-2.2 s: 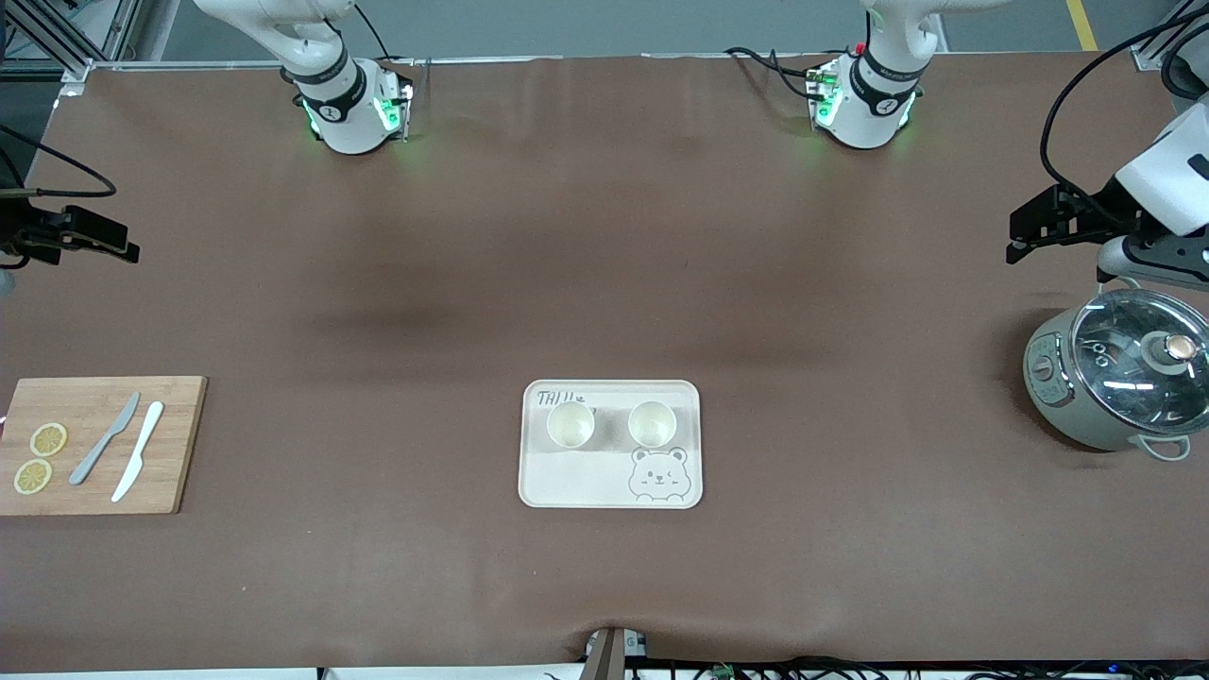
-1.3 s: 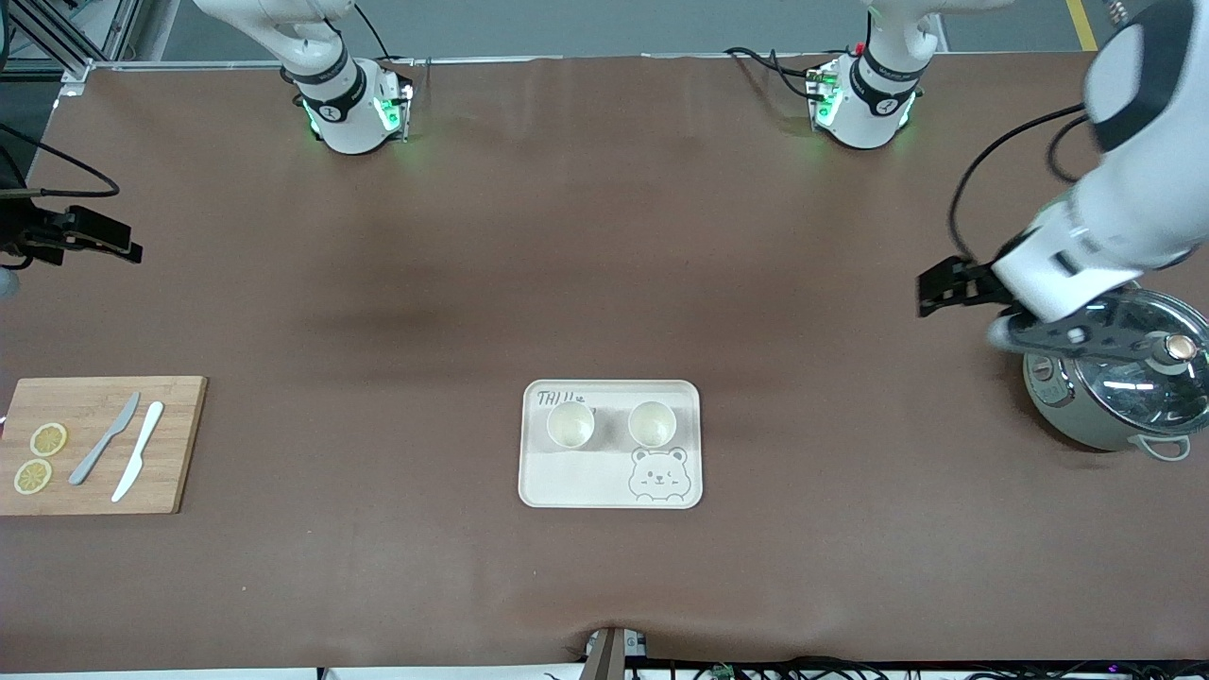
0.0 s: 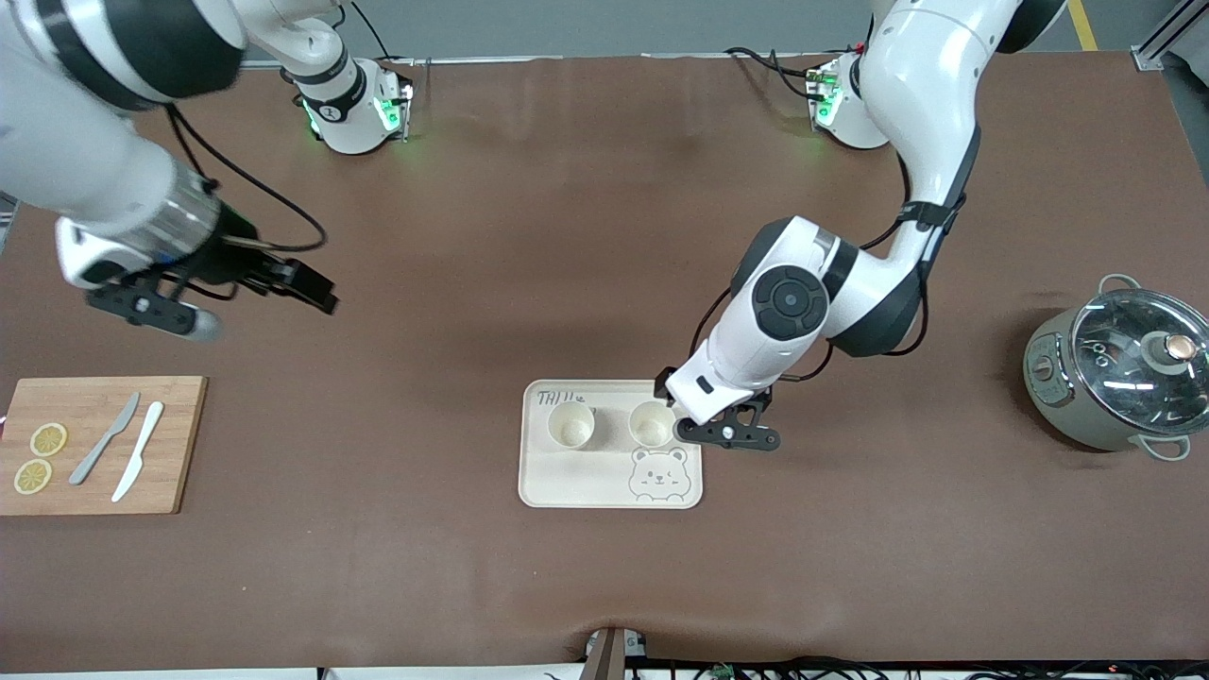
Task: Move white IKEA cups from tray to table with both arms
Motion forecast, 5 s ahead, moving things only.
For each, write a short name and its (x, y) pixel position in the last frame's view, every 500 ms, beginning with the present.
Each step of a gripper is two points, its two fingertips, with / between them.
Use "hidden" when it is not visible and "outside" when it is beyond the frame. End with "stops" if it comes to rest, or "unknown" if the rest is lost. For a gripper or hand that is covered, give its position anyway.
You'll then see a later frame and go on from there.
white cup: (652, 423) (652, 423) (652, 423) (652, 423) (652, 423) (652, 423) (687, 412) (725, 399) (763, 386) (801, 372) (839, 357)
robot's left gripper: (670, 401)/(728, 409) (658, 419)/(714, 428) (655, 431)/(709, 440) (650, 432)/(702, 439) (649, 434)/(693, 437) (666, 436)/(672, 436) (691, 418)/(693, 418) (735, 395)/(738, 395) (785, 394)/(788, 394) (827, 368)/(829, 368) (860, 365)/(862, 365)
robot's right gripper: (272, 289)/(333, 306) (398, 333)/(454, 354) (476, 374)/(526, 397) (502, 399)/(550, 422) (510, 408)/(557, 429) (520, 408)/(566, 427) (516, 409)/(563, 427) (522, 409)/(568, 426) (526, 412)/(572, 428) (538, 419)/(561, 426) (549, 423)/(551, 423)

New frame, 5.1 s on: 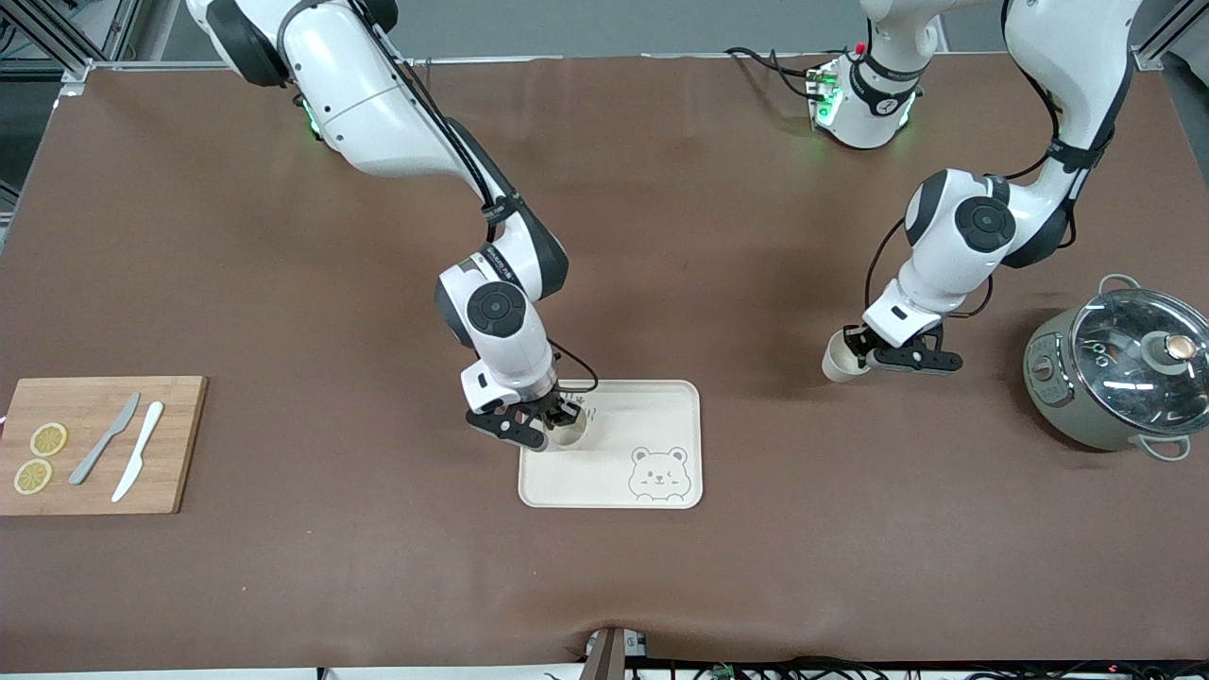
white cup: (571, 425) (569, 425) (544, 429) (470, 408) (388, 401) (306, 393) (253, 392) (277, 407) (287, 417) (294, 423) (297, 426)
robot's left gripper: (861, 364)/(863, 365) (850, 370)/(851, 370) (848, 373)/(850, 374) (835, 372)/(869, 377) (845, 367)/(895, 372) (861, 343)/(917, 344) (911, 334)/(979, 333) (959, 360)/(1032, 354) stops
robot's right gripper: (549, 423)/(551, 424) (549, 425)/(551, 426) (529, 430)/(531, 430) (453, 405)/(455, 406) (345, 385)/(348, 385) (251, 386)/(253, 386) (231, 403)/(234, 402) (265, 414)/(267, 414) (272, 426)/(274, 426) (280, 432)/(282, 432) (281, 434)/(283, 433)

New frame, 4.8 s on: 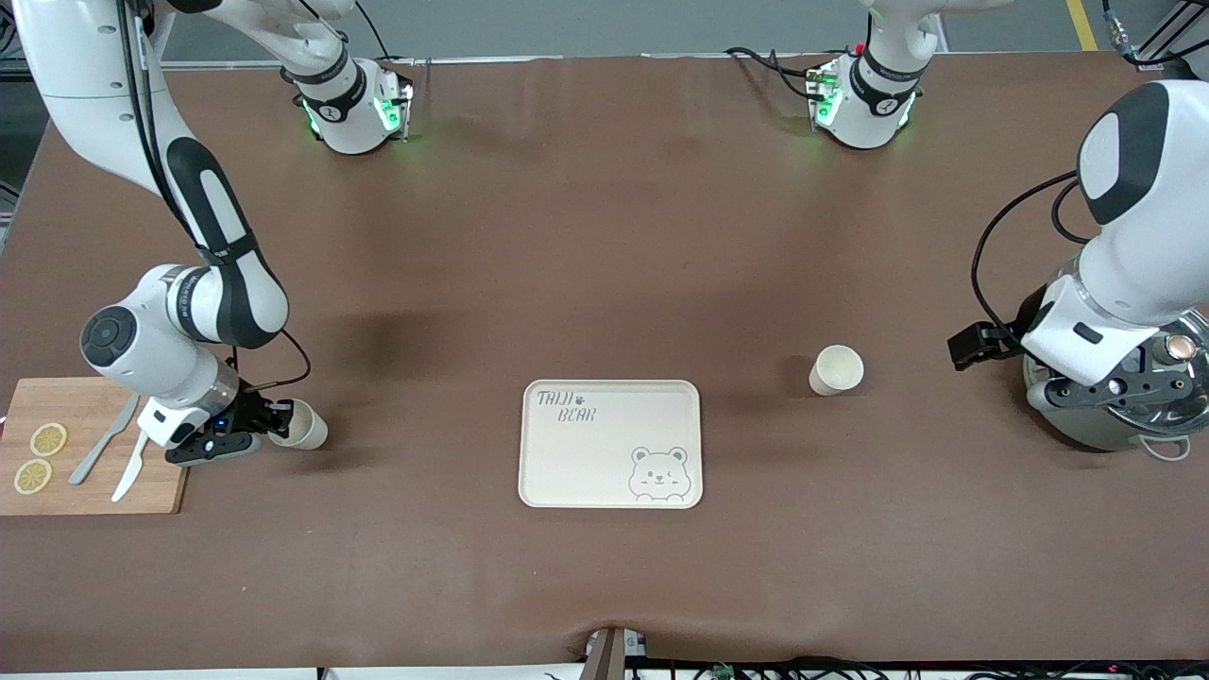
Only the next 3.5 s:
robot's left gripper: (959, 364)/(1032, 358) (958, 363)/(1032, 359) (961, 364)/(1035, 360) (951, 362)/(1024, 360) (975, 329)/(1053, 330) (1006, 258)/(1092, 260) (1016, 233)/(1104, 242) (1000, 220)/(1084, 232)
robot's right gripper: (281, 433)/(283, 433) (273, 436)/(290, 432) (259, 437)/(299, 429) (251, 437)/(301, 426) (230, 434)/(282, 421) (174, 382)/(229, 366) (40, 270)/(114, 255) (31, 256)/(104, 251)

